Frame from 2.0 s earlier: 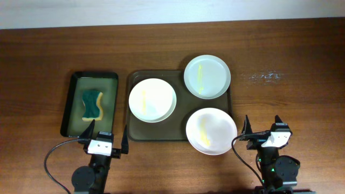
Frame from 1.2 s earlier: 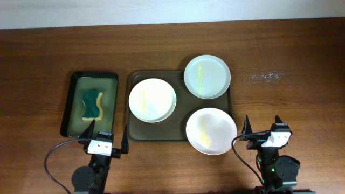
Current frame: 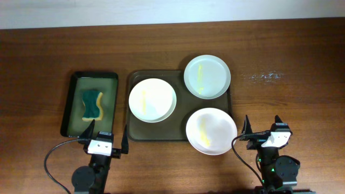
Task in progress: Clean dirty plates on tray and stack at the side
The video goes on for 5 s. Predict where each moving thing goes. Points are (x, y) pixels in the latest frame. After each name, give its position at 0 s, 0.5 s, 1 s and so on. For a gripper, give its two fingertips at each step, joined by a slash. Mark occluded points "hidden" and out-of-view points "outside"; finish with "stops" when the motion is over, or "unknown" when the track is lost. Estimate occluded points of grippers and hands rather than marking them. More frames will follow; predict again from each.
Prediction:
robot's left gripper: (95, 121)/(125, 125) (95, 121)/(125, 125) (95, 121)/(125, 125) (91, 119)/(122, 123) (84, 99)/(117, 106) (85, 78)/(116, 85) (91, 72)/(120, 77) (70, 76)/(99, 73) (76, 82)/(101, 79) (81, 101)/(98, 99) (89, 109)/(103, 106)
robot's right gripper: (247, 116)/(275, 116) (246, 116)/(274, 116) (245, 116)/(273, 116) (244, 117)/(273, 116) (250, 105)/(280, 103) (240, 89)/(268, 88) (194, 84)/(214, 83) (176, 95)/(186, 95) (174, 102)/(175, 102) stops

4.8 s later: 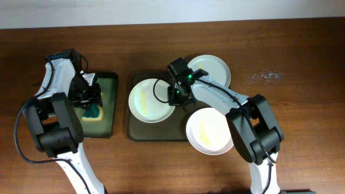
green and yellow sponge: (93, 105) (92, 106) (92, 106) (95, 100) (113, 88) (135, 88) (142, 101) (148, 96) (143, 95) (144, 97) (144, 99)
cream white plate: (152, 101) (152, 101) (152, 101) (152, 101) (153, 102) (153, 103) (153, 103) (154, 103) (153, 106) stops
robot's left gripper: (91, 109)/(103, 107) (82, 102)/(101, 98) (90, 111)/(100, 109) (95, 110)/(95, 110) (115, 85)/(115, 85) (143, 91)/(143, 91) (144, 105)/(144, 105) (146, 90)/(146, 90) (147, 107)/(147, 107) (152, 119)/(152, 119) (140, 88)/(140, 88)

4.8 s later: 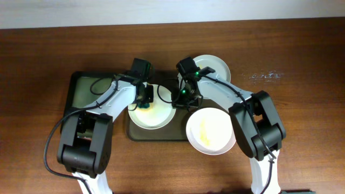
green and yellow sponge: (144, 98) (144, 101) (143, 104) (143, 107) (148, 107) (153, 107) (153, 102) (149, 94) (146, 87) (138, 82) (130, 78)
cream white plate: (152, 107) (153, 110) (154, 113) (155, 115) (154, 112) (154, 108) (154, 106) (153, 105) (153, 104) (161, 104) (169, 104)
robot's left gripper: (143, 97)/(143, 97) (153, 95)/(153, 95) (145, 89)/(145, 89) (149, 114)/(149, 114) (153, 101)/(153, 101) (153, 117)/(153, 117) (146, 97)/(146, 97) (157, 112)/(157, 112) (145, 87)/(145, 87) (130, 77)/(130, 77) (129, 77)/(129, 77)
robot's right gripper: (174, 108)/(174, 108) (174, 108)/(174, 108) (174, 107)/(174, 107) (176, 108)/(176, 108) (176, 107)/(176, 107) (176, 107)/(176, 107) (176, 107)/(176, 107) (176, 108)/(177, 108) (176, 107)/(176, 107) (179, 109)/(179, 109) (188, 97)/(189, 97)

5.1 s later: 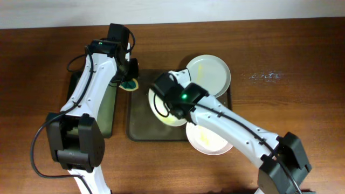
green and yellow sponge: (128, 77) (128, 77) (128, 77) (129, 77) (130, 77) (136, 77) stops
cream white plate: (170, 104) (176, 92) (181, 83) (182, 84) (180, 89) (210, 83) (258, 89) (262, 98) stops
pale pink plate: (211, 131) (211, 131) (211, 131) (211, 131) (211, 131) (211, 131) (211, 131) (211, 131) (211, 131) (211, 131) (197, 125)
robot's left gripper: (129, 77)/(129, 77) (129, 77)/(129, 77) (129, 77)/(130, 77) (131, 77)/(131, 77) (131, 77)/(131, 77) (138, 77)/(138, 77) stops
robot's right gripper: (192, 96)/(192, 96) (201, 81)/(201, 81) (200, 87)/(200, 87) (202, 87)/(202, 87) (199, 95)/(199, 95) (227, 86)/(227, 86) (291, 99)/(291, 99) (279, 110)/(285, 115) (264, 101)/(277, 108) (230, 130)/(242, 133) (233, 133)/(233, 133)

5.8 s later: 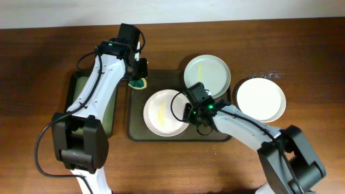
green and yellow sponge: (137, 76) (137, 76) (137, 76) (142, 82) (145, 89) (146, 98) (148, 108) (160, 126) (163, 101) (161, 106) (163, 117)
pale pink plate: (168, 113) (168, 113) (168, 113) (163, 113) (160, 113) (160, 113) (160, 114) (160, 117) (160, 114) (161, 115) (162, 116)
robot's left gripper: (138, 75)/(138, 75) (138, 75)/(138, 75) (138, 75)/(138, 75) (143, 84)/(143, 84) (147, 88)/(147, 88) (151, 97)/(151, 97) (150, 110)/(150, 110) (163, 127)/(163, 127) (163, 101)/(163, 101) (148, 106)/(148, 106) (167, 117)/(167, 117)
robot's right gripper: (190, 116)/(191, 116) (189, 116)/(192, 117) (189, 115)/(193, 116) (185, 115)/(185, 115) (183, 115)/(183, 115) (183, 115)/(183, 116) (182, 116)/(183, 116) (183, 116)/(183, 116) (183, 116)/(183, 116) (184, 117)/(184, 117) (186, 117)/(186, 117)

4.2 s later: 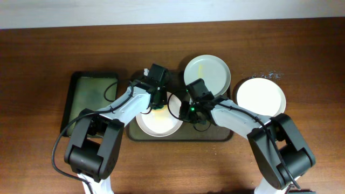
green and yellow sponge: (159, 98) (162, 110) (159, 113) (156, 107) (161, 112) (156, 108) (166, 105) (156, 91) (156, 90) (160, 92) (162, 98)
robot's left gripper: (155, 98)/(155, 98) (155, 113)/(155, 113) (163, 103)/(163, 103) (149, 111)/(149, 111) (167, 106)/(167, 106) (152, 113)/(152, 113) (168, 106)/(168, 106) (145, 93)/(145, 93) (156, 87)/(156, 87) (160, 101)/(160, 101) (159, 118)/(159, 118)

